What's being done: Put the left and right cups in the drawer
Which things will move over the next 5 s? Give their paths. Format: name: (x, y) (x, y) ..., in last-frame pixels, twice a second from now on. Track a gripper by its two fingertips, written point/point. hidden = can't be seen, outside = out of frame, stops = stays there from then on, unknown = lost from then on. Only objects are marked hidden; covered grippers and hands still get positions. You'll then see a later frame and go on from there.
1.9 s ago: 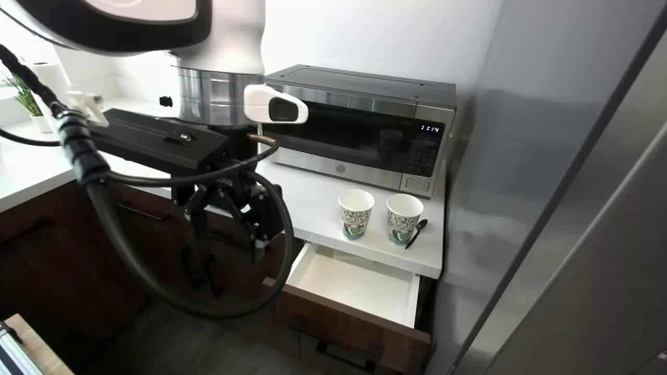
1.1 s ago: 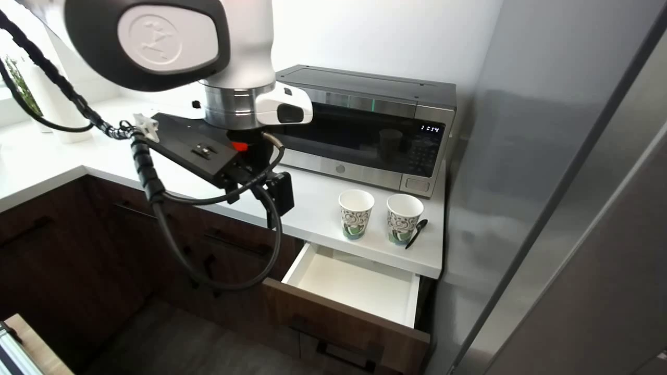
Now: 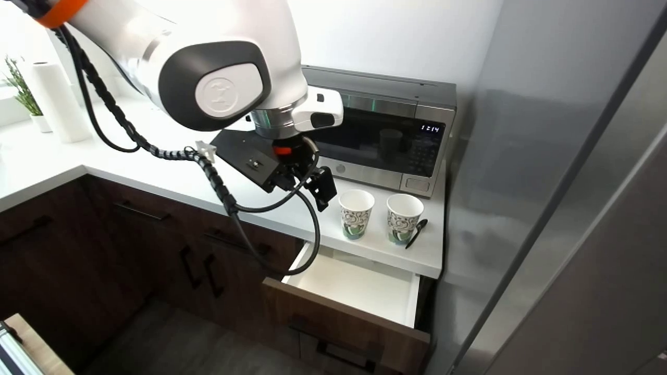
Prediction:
patterned paper cup: (355, 214) (355, 214) (355, 214) (355, 214) (352, 215) (347, 216) (340, 223) (330, 239) (321, 254) (314, 265) (312, 270)
gripper: (322, 208)/(292, 188) (354, 207)/(327, 188) (364, 212)/(341, 191) (369, 213)/(346, 193) (362, 217)/(353, 209) (359, 215)/(358, 214) (345, 220)/(344, 219) (338, 242)/(338, 241) (327, 260)/(326, 259) (327, 273)/(326, 272) (325, 281)/(324, 280)

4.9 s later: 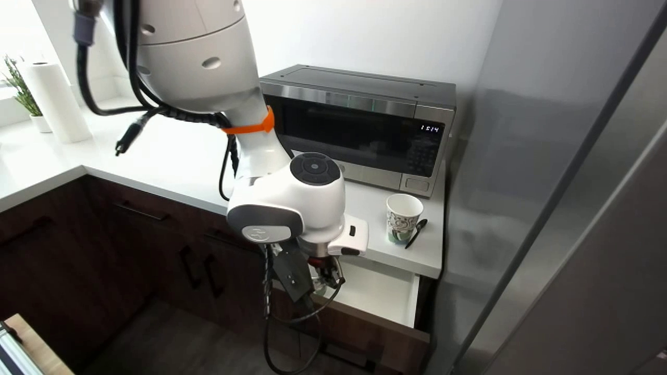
gripper: (324, 281)/(324, 280) (327, 287)/(326, 286) (334, 289)/(328, 280) (347, 286)/(332, 261) (370, 279)/(347, 252) (401, 268)/(371, 242) (415, 247)/(388, 219) (421, 237)/(398, 208) (418, 233)/(400, 207) (410, 225)/(403, 215) (402, 216)/(401, 215)

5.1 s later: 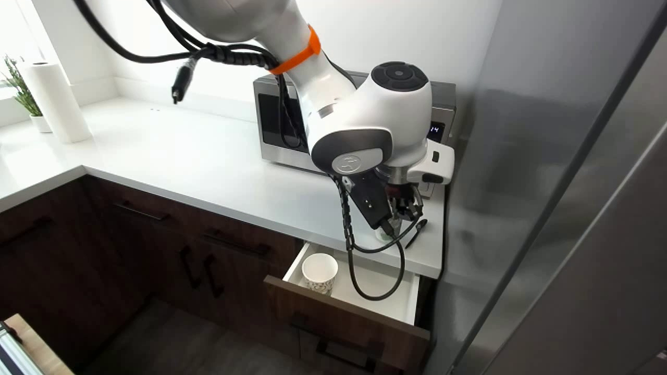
patterned paper cup: (388, 217) (370, 240) (363, 258) (360, 271) (363, 274) (366, 277) (369, 282) (373, 289) stops
gripper: (399, 217)/(398, 216) (382, 238)/(381, 237) (370, 267)/(369, 266) (375, 284)/(374, 283) (388, 286)/(388, 285) (384, 281)/(383, 280) (388, 286)/(388, 284) (391, 288)/(382, 267) (396, 281)/(374, 248) (387, 271)/(355, 244) (370, 261)/(334, 241)

